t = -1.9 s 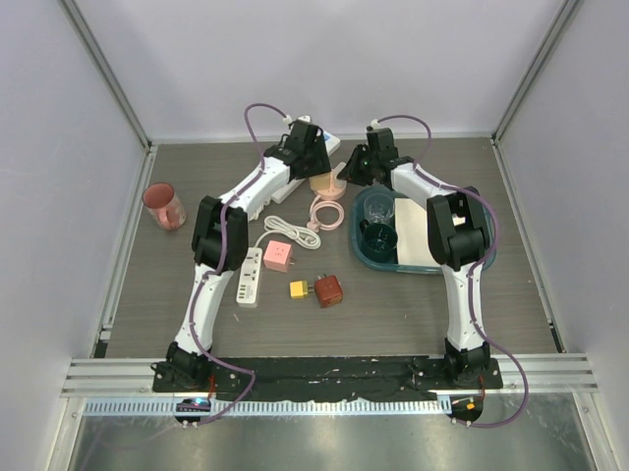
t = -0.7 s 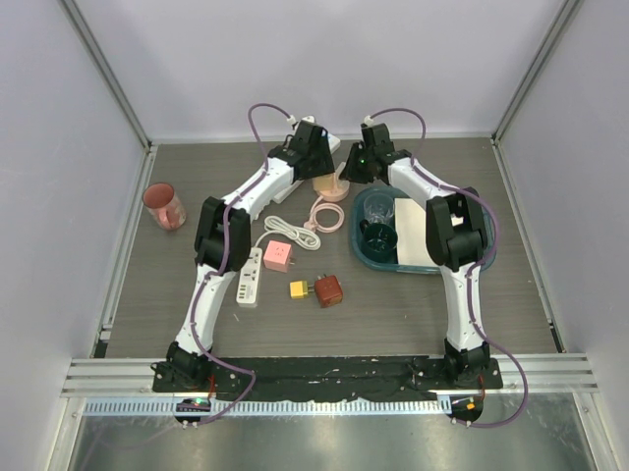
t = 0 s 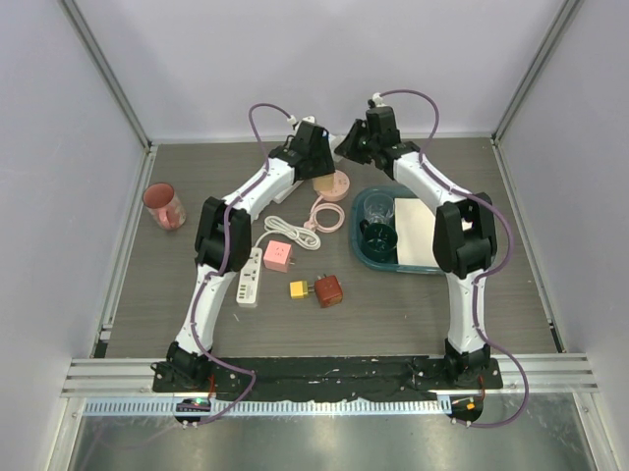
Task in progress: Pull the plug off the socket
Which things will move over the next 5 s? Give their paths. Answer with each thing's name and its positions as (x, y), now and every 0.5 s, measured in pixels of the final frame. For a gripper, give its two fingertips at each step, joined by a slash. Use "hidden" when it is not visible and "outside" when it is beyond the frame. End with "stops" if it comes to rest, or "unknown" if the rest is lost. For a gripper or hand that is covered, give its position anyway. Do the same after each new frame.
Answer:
small white plug: (337, 147) (364, 154) (363, 182) stops
tan cube plug: (323, 181) (323, 181) (323, 181) (323, 180) (321, 179) (318, 174) (315, 162) (315, 164) (316, 168) (314, 169) (308, 171)
round pink socket: (332, 184) (332, 185) (332, 185) (331, 185) (330, 184) (327, 178) (328, 166) (329, 168) (331, 171) (330, 171) (326, 172)
robot's left gripper: (314, 175)/(331, 171) (307, 183)/(334, 178) (308, 188)/(334, 185) (307, 183)/(333, 180) (311, 180)/(330, 178) (308, 178)/(328, 175) (305, 160)/(325, 156) (305, 171)/(325, 168) (307, 169)/(327, 166) (303, 175)/(322, 171) (299, 177)/(318, 173)
robot's right gripper: (338, 152)/(342, 154) (369, 150)/(373, 152) (364, 167)/(380, 176) (369, 161)/(386, 171) (371, 155)/(388, 165) (360, 157)/(375, 167) (348, 148)/(361, 160) (330, 166)/(337, 173) (336, 166)/(341, 170) (336, 168)/(342, 171) (332, 170)/(338, 174)

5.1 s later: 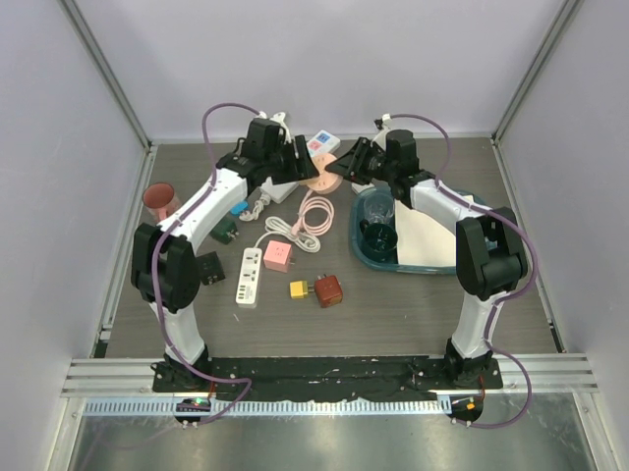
tan cube plug: (307, 171) (306, 170) (304, 172) (302, 172) (299, 155) (291, 168) (258, 168) (223, 168) (217, 177) (209, 185) (209, 188)
round pink socket: (324, 173) (324, 171) (321, 174) (319, 175) (344, 183) (336, 177) (333, 180) (329, 184) stops
robot's left gripper: (297, 176)/(316, 172) (296, 176)/(315, 172) (294, 178)/(313, 174) (292, 179)/(311, 176) (290, 161)/(309, 157) (281, 174)/(300, 171) (239, 178)/(259, 171) (212, 172)/(232, 165) (210, 184)/(229, 177) (200, 191)/(223, 181) (194, 164)/(224, 150)
robot's right gripper: (331, 169)/(337, 172) (331, 167)/(337, 170) (329, 170)/(335, 173) (327, 172)/(333, 175) (348, 179)/(355, 182) (341, 173)/(346, 177) (327, 176)/(341, 185) (338, 163)/(361, 173) (355, 163)/(382, 170) (359, 164)/(386, 170) (371, 182)/(403, 187)

